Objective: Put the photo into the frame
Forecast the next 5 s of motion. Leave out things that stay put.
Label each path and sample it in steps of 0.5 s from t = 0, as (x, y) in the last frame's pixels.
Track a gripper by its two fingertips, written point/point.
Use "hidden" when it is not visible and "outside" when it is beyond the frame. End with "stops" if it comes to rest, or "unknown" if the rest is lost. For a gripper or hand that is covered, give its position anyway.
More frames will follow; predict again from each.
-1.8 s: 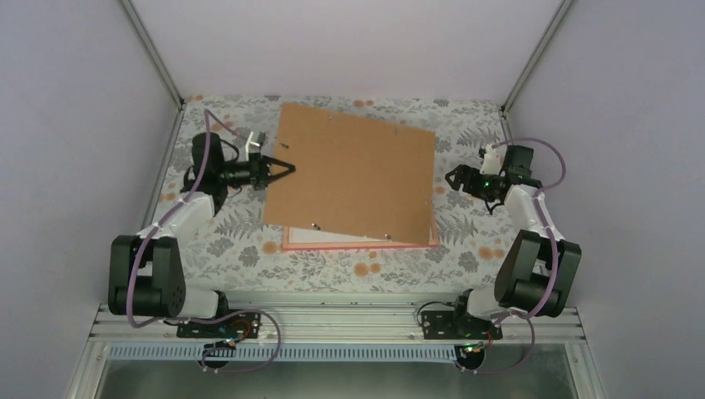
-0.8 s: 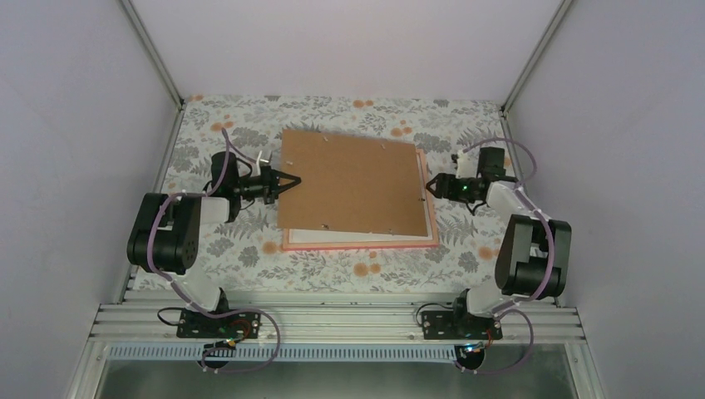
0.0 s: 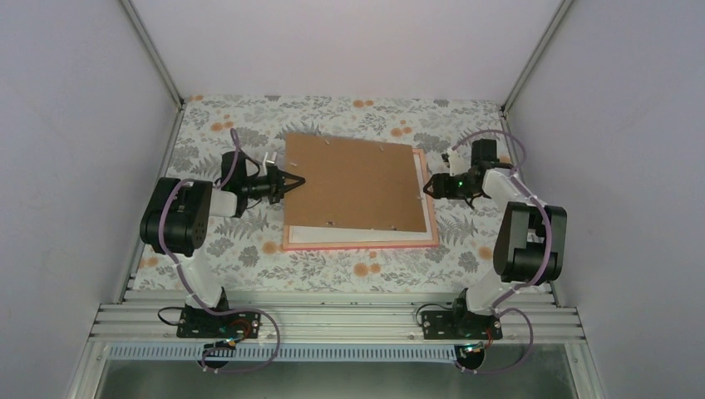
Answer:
robot's left gripper: (304, 181)/(305, 181) (306, 183)/(306, 183) (306, 186)/(306, 185) (306, 191)/(306, 191) (312, 190)/(313, 189) (311, 196)/(317, 188) (302, 191)/(328, 183) (291, 193)/(321, 190) (285, 178)/(313, 187) (298, 193)/(310, 216) (301, 204)/(307, 223)
robot's right gripper: (424, 190)/(440, 190) (430, 192)/(443, 194) (429, 195)/(442, 198) (427, 198)/(439, 201) (422, 199)/(433, 203) (422, 199)/(432, 203) (421, 198)/(432, 203) (421, 198)/(432, 203) (421, 195)/(434, 200) (390, 195)/(402, 190) (372, 208)/(381, 204)

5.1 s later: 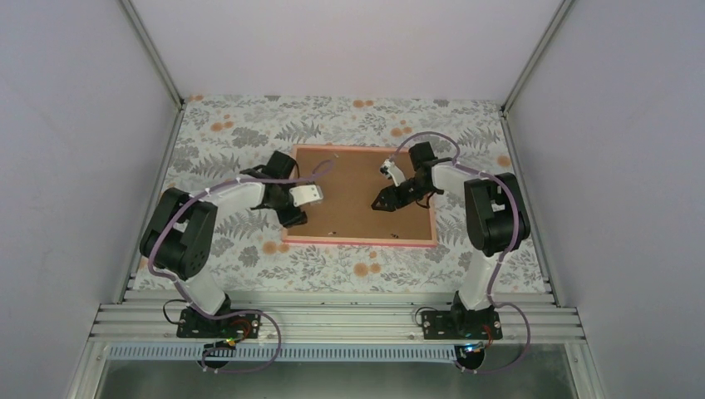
brown backing board: (359, 195) (362, 196) (366, 198) (369, 206) (371, 208) (371, 208) (371, 208) (374, 205) stops
pink picture frame: (359, 195) (362, 196) (366, 198) (369, 206) (371, 208) (371, 208) (371, 208) (374, 205) stops
robot's left gripper: (298, 203)/(304, 221) (287, 128)/(304, 145) (303, 145)/(312, 155) (304, 164)/(308, 170) stops
robot's right gripper: (373, 208)/(381, 204) (379, 214)/(387, 208) (375, 192)/(382, 184) (328, 184)/(330, 182) (315, 198)/(316, 195) (311, 204)/(311, 204) (309, 207)/(310, 206) (312, 197)/(313, 194) (311, 202)/(313, 198) (309, 197)/(311, 193) (323, 180)/(328, 171)

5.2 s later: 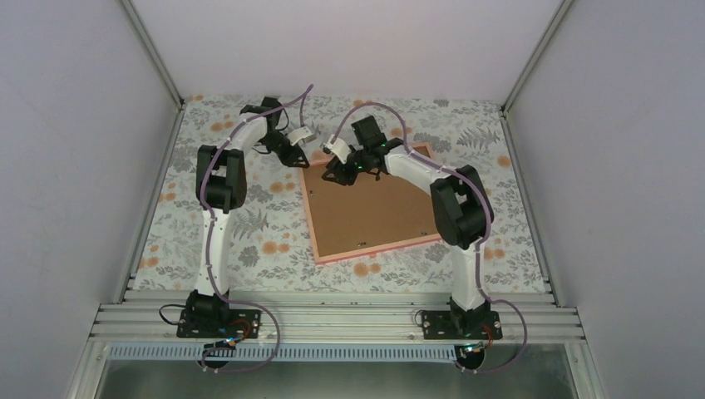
robot's left gripper: (305, 163)/(307, 166) (306, 163)/(308, 167) (306, 164)/(308, 166) (306, 163)/(308, 166) (305, 163)/(308, 166) (312, 147)/(317, 157) (319, 168)/(321, 172) (309, 177)/(311, 181) stops
robot's right gripper: (322, 178)/(327, 170) (316, 193)/(316, 192) (314, 189)/(314, 188) (310, 195)/(311, 195) (321, 178)/(326, 171) (371, 155)/(379, 148) (366, 171)/(375, 165) (353, 165)/(365, 154) (336, 184)/(340, 180) (329, 181)/(331, 180) (329, 174)/(329, 173)

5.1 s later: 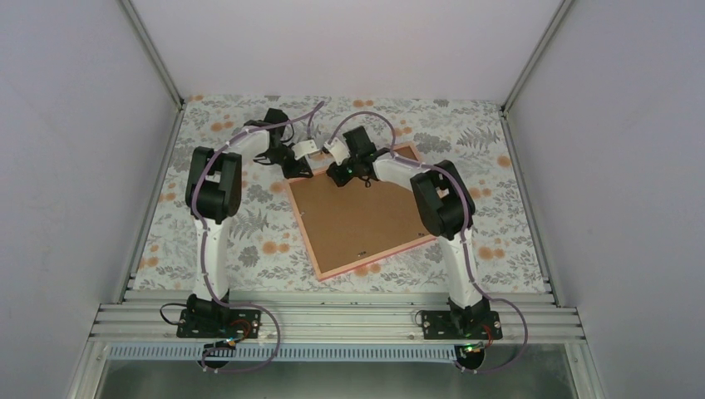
brown backing board: (368, 207) (368, 209) (369, 211) (371, 210) (371, 208) (371, 207) (370, 205) (364, 198) (357, 190) stops
pink picture frame: (368, 207) (368, 209) (369, 211) (371, 210) (371, 208) (371, 207) (370, 205) (364, 198) (357, 190) stops
robot's left gripper: (311, 174)/(312, 177) (312, 174)/(312, 177) (312, 174)/(313, 177) (312, 174)/(313, 177) (312, 174)/(313, 177) (311, 174)/(312, 177) (311, 173)/(312, 176) (302, 164)/(304, 167) (312, 168)/(314, 180) (347, 213)/(346, 219) (355, 225)/(354, 228)
robot's right gripper: (328, 173)/(329, 173) (336, 172)/(337, 171) (375, 162)/(377, 161) (386, 161)/(387, 160) (385, 157)/(386, 156) (378, 155)/(379, 155) (379, 156)/(384, 154) (399, 154)/(409, 150) (394, 183)/(400, 179) (372, 198)/(375, 196) (371, 197)/(373, 196)

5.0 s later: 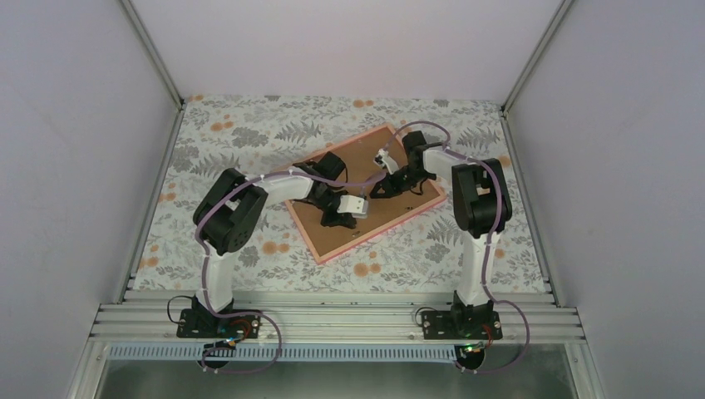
robot's left gripper: (355, 225)/(354, 228) (360, 232)/(359, 235) (360, 230)/(358, 234) (364, 217)/(363, 221) (362, 221)/(361, 225) (362, 221)/(361, 225) (362, 221)/(361, 225) (363, 221)/(361, 225) (364, 220)/(363, 224) (359, 169)/(363, 203) (367, 154)/(377, 188)
robot's right gripper: (371, 197)/(373, 196) (371, 196)/(373, 196) (370, 196)/(372, 196) (404, 180)/(408, 179) (407, 196)/(409, 196) (406, 208)/(407, 207) (408, 211)/(409, 209) (415, 206)/(416, 205) (405, 213)/(406, 212) (420, 159)/(432, 152) (443, 134)/(473, 123)

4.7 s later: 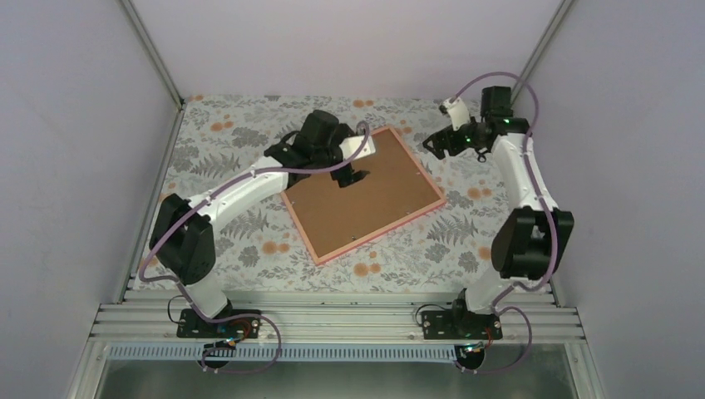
brown backing board: (357, 190) (357, 190) (357, 190) (369, 183) (368, 167) (368, 162) (369, 157) hidden hidden hidden hidden
pink picture frame: (357, 190) (357, 190) (357, 190) (369, 184) (368, 168) (368, 163) (369, 159) (369, 155) (369, 153) (369, 133) (351, 115)
photo with white border: hidden hidden hidden hidden hidden hidden hidden hidden hidden (369, 120) (352, 120)
robot's left gripper: (357, 138)/(368, 173) (383, 194)/(388, 227) (385, 223)/(388, 243) (382, 225)/(382, 228) (382, 193)/(382, 196) (383, 185)/(384, 187) (380, 172)/(380, 175) (365, 145)/(365, 180) (360, 156)/(359, 173) (363, 126)/(364, 133) (332, 97)/(336, 102)
robot's right gripper: (425, 144)/(448, 131) (453, 143)/(482, 139) (454, 150)/(481, 147) (453, 156)/(481, 146) (431, 205)/(446, 175) (425, 202)/(431, 173) (423, 175)/(424, 169) (422, 170)/(422, 165) (419, 171)/(420, 166) (412, 160)/(430, 121) (406, 136)/(436, 100)

